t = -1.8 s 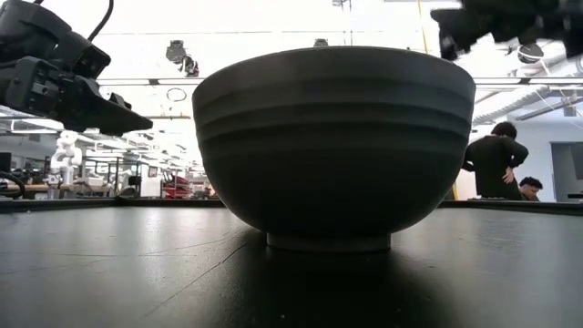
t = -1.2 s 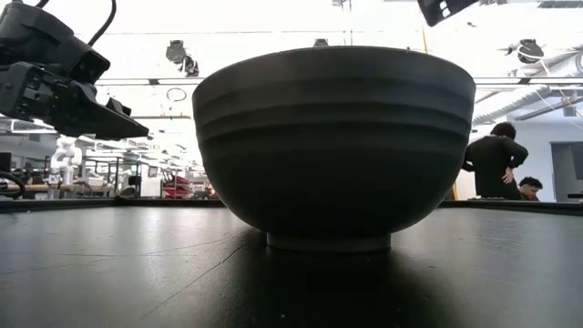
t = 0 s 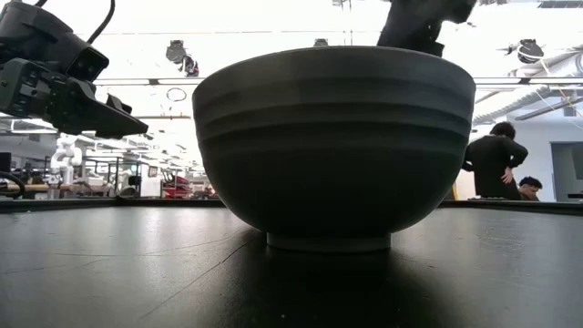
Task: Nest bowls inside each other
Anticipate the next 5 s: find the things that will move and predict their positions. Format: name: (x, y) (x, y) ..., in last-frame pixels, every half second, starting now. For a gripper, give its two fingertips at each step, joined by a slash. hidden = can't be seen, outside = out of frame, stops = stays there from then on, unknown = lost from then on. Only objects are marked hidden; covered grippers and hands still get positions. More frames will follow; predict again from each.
gray ribbed bowl: (333, 146) (333, 146) (333, 146) (334, 146) (352, 139) (398, 88) (360, 2) (349, 3) (336, 11) (312, 26) (303, 49)
right gripper: (379, 77)/(401, 91) (378, 100)/(400, 112) (378, 123)/(400, 133) (379, 142)/(398, 149) (399, 138)/(407, 142) (451, 116)/(458, 120) outside outside outside (324, 26)/(327, 31) (311, 50)/(314, 55)

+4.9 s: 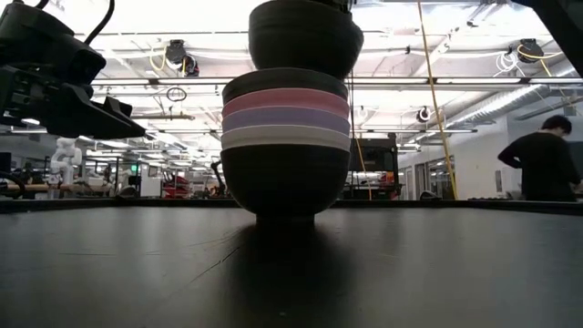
gray ribbed bowl: (304, 44) (299, 71) (293, 98) (287, 100) stops
right gripper: (312, 45)/(315, 49) (304, 72)/(307, 76) (296, 98)/(299, 103) (291, 100)/(293, 105) (289, 100)/(291, 105) (288, 100)/(291, 105) (286, 97)/(293, 105) (284, 83)/(298, 95) (289, 56)/(305, 73) outside outside

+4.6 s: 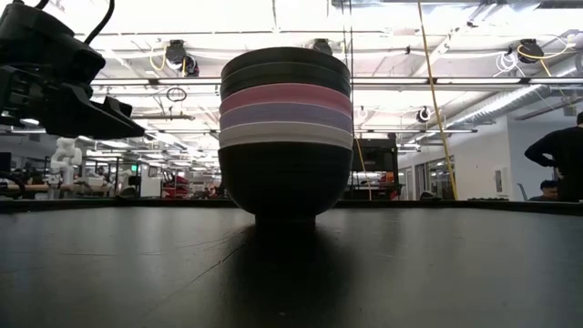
left gripper: (146, 131)/(131, 109) (147, 118)/(133, 102) (148, 112)/(134, 93) (156, 107)/(137, 90) (158, 112)/(138, 95) (157, 113)/(138, 97) (159, 108)/(139, 92) (163, 120)/(139, 105) (164, 124)/(158, 118) (169, 117)/(166, 111) (165, 124)/(163, 120)
right gripper: outside outside (462, 15)/(479, 3) (475, 40)/(487, 26) (467, 40)/(479, 27) (455, 62)/(467, 51) (445, 83)/(453, 72) (437, 95)/(444, 85) (442, 88)/(450, 76) (440, 87)/(449, 76) (447, 87)/(458, 76)

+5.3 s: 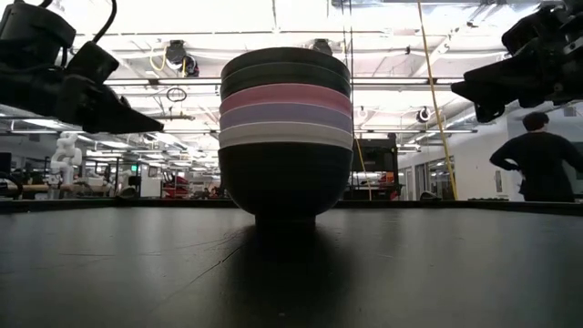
left gripper: (163, 128)/(161, 125) (162, 133)/(160, 129) (159, 137)/(157, 133) stops
right gripper: (451, 87)/(464, 76) (448, 90)/(459, 80) (443, 93)/(453, 84) stops

